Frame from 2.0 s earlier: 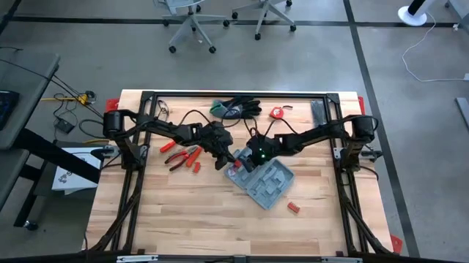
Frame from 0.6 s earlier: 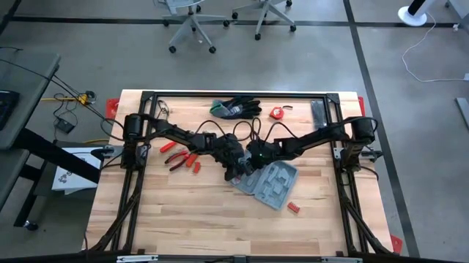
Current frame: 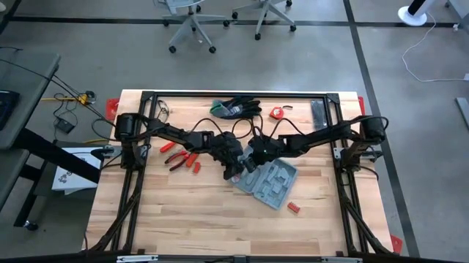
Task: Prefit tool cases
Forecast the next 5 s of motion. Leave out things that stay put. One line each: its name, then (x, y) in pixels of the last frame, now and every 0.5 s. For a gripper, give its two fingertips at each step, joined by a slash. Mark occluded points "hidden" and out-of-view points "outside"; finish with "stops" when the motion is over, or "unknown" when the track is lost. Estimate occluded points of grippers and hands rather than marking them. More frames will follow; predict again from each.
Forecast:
hex key set in red holder: hidden hidden (240, 169) (241, 168) (241, 167) (242, 164) (245, 158) stops
robot's left gripper: (243, 169)/(243, 169) (240, 171)/(240, 171) (241, 163)/(241, 163) (233, 181)/(233, 181) (230, 190)/(230, 190) (229, 175)/(229, 175) (229, 168)/(229, 168) (229, 163)/(229, 163) (240, 158)/(240, 158) (244, 155)/(244, 155) (240, 159)/(240, 159)
robot's right gripper: (244, 163)/(244, 163) (245, 164)/(245, 164) (257, 163)/(257, 163) (264, 150)/(264, 150) (277, 151)/(277, 151) (275, 170)/(275, 170) (276, 175)/(276, 175) (284, 166)/(284, 166) (269, 161)/(269, 161) (256, 154)/(256, 154) (254, 154)/(254, 154)

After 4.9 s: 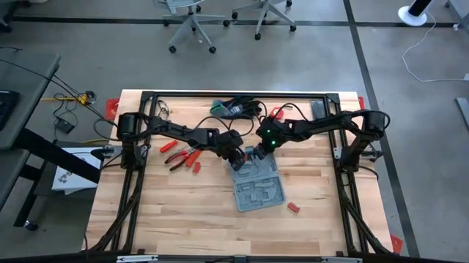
robot's left gripper: (241, 158)/(241, 158) (242, 157)/(242, 157) (242, 157)/(242, 157) (243, 157)/(243, 157) (244, 155)/(244, 155) (250, 156)/(250, 156) (250, 155)/(250, 155) (244, 152)/(244, 152) (242, 153)/(242, 153) (245, 152)/(245, 152) (249, 152)/(249, 152)

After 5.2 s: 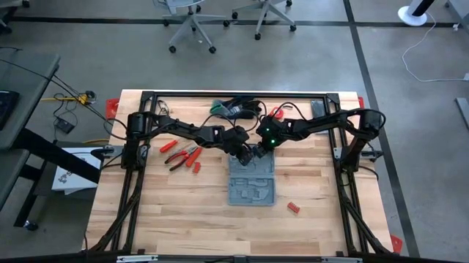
robot's left gripper: (248, 152)/(248, 152) (249, 149)/(249, 149) (250, 153)/(250, 153) (245, 147)/(245, 147) (233, 160)/(233, 160) (218, 157)/(218, 157) (218, 159)/(218, 159) (218, 157)/(218, 157) stops
robot's right gripper: (254, 154)/(254, 154) (255, 154)/(255, 154) (254, 152)/(254, 152) (252, 155)/(252, 155) (229, 147)/(229, 147) (224, 150)/(224, 150) (225, 156)/(225, 156) (227, 155)/(227, 155) (226, 156)/(226, 156) (225, 161)/(225, 161) (223, 160)/(223, 160)

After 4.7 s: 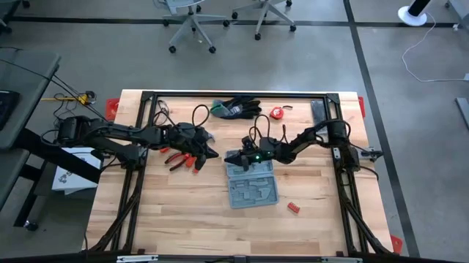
red-handled screwdriver: (174, 143) (174, 143) (174, 143) (174, 143) (174, 143) (174, 143) (174, 143) (174, 143) (175, 143) (177, 142) (183, 141)
robot's left gripper: (218, 155)/(218, 155) (219, 155)/(219, 155) (219, 154)/(219, 154) (226, 165)/(226, 165) (227, 167)/(227, 167) (214, 170)/(214, 170) (203, 140)/(203, 140) (191, 135)/(194, 138) (190, 138)/(193, 141) (196, 139)/(196, 139) (207, 138)/(207, 138)
robot's right gripper: (225, 162)/(225, 162) (222, 163)/(222, 163) (223, 160)/(223, 160) (259, 159)/(259, 159) (256, 166)/(256, 166) stops

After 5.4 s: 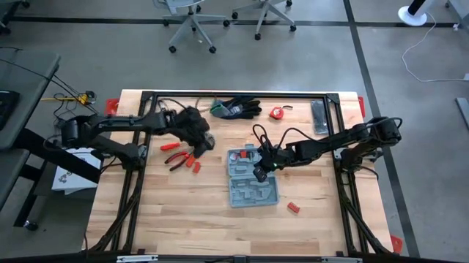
robot's left gripper: (213, 148)/(213, 148) (233, 161)/(233, 161) (236, 160)/(236, 161) (238, 160)/(238, 161) (242, 158)/(242, 160) (239, 159)/(240, 161) (238, 158)/(240, 163) (234, 156)/(236, 162) (233, 151)/(233, 152) (233, 158)/(233, 158) (235, 152)/(235, 152)
robot's right gripper: (255, 165)/(255, 165) (255, 160)/(255, 160) (255, 160)/(255, 160) (255, 160)/(255, 160) (255, 160)/(255, 160) (255, 159)/(255, 159) (255, 159)/(255, 159) (253, 159)/(253, 159) (241, 158)/(241, 158) (239, 159)/(239, 159) (239, 155)/(239, 155)

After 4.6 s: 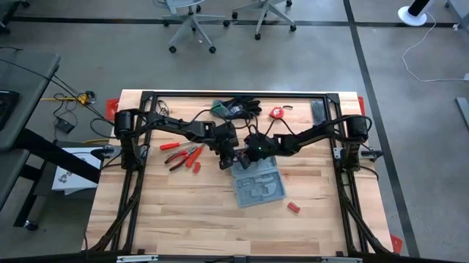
robot's left gripper: (233, 157)/(233, 157) (235, 150)/(235, 150) (216, 139)/(216, 139) (213, 129)/(213, 129) (215, 128)/(215, 128) (219, 131)/(219, 131) (205, 146)/(206, 147) (207, 158)/(209, 164) (211, 157)/(214, 163) (218, 161)/(221, 166) (217, 164)/(221, 169)
robot's right gripper: (239, 160)/(239, 160) (239, 153)/(239, 153) (243, 151)/(243, 151) (258, 141)/(258, 141) (290, 133)/(290, 133) (281, 119)/(282, 119) (277, 130)/(281, 128) (271, 148)/(275, 145) (294, 194)/(298, 189) (296, 210)/(298, 205) (292, 213)/(295, 208)

